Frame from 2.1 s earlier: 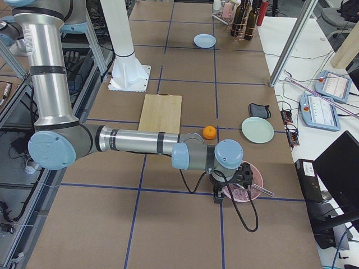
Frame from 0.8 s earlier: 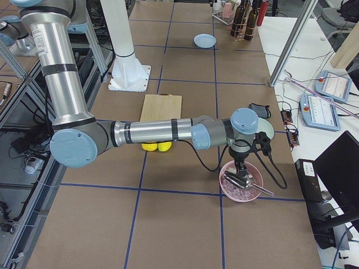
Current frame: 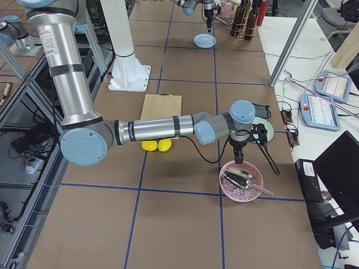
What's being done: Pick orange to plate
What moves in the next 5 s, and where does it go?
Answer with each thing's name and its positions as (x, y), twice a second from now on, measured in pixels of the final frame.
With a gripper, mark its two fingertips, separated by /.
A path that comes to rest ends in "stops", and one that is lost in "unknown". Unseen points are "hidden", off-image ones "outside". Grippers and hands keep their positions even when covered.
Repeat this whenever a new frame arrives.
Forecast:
light blue plate: (205, 40) (205, 40) (205, 40) (205, 40) (204, 40) (204, 40) (213, 42) (214, 58) (204, 74) (203, 78) (203, 78)
robot's left gripper: (209, 26)/(208, 31) (208, 31)/(206, 35) (207, 32)/(207, 36) (207, 34)/(206, 36) (206, 35)/(206, 35) (207, 30)/(207, 30) (217, 30)/(217, 30) (211, 48)/(211, 49) (199, 67)/(199, 67) (199, 70)/(199, 70) (201, 65)/(202, 67)
robot's right gripper: (235, 143)/(237, 160) (238, 136)/(239, 153) (239, 133)/(240, 151) (239, 133)/(241, 150) (239, 132)/(241, 150) (239, 126)/(241, 143) (232, 118)/(233, 132) (225, 117)/(225, 129) (224, 118)/(223, 130) (223, 117)/(223, 130) (220, 119)/(219, 131)

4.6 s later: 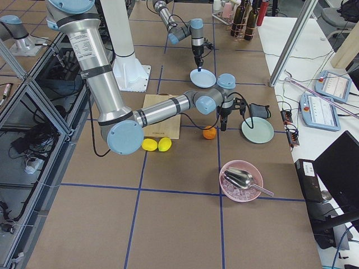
orange: (209, 132) (209, 132) (209, 132) (209, 132) (209, 132) (211, 125) (213, 115) (209, 103) (206, 91) (202, 79) (203, 79)
robot's left gripper: (200, 70)/(200, 70) (202, 63)/(203, 66) (203, 60)/(205, 63) (203, 59)/(206, 63) (204, 59)/(206, 62) (204, 58)/(207, 61) (209, 44)/(210, 47) (217, 20)/(216, 24) (221, 7)/(218, 12) stops
robot's right gripper: (223, 118)/(223, 130) (218, 120)/(217, 132) (214, 125)/(213, 136) (212, 126)/(211, 137) (210, 127)/(209, 138) (210, 127)/(209, 137) (214, 111)/(213, 121) (214, 87)/(212, 96) (205, 76)/(204, 84) (201, 76)/(201, 84) (203, 73)/(202, 82)

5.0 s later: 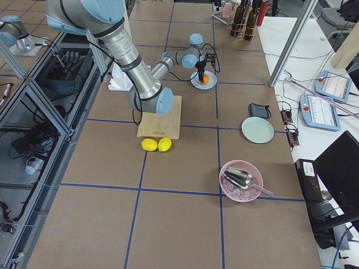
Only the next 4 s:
robot's left gripper: (219, 5)/(217, 9) (216, 6)/(213, 10) outside/(210, 2) outside outside outside outside outside outside
robot's right gripper: (203, 73)/(202, 82) (209, 69)/(208, 79) (219, 84)/(221, 94) (222, 111)/(227, 125) (214, 143)/(218, 160) (209, 167)/(213, 187) (209, 178)/(213, 199) (211, 177)/(214, 199) (213, 177)/(214, 198)

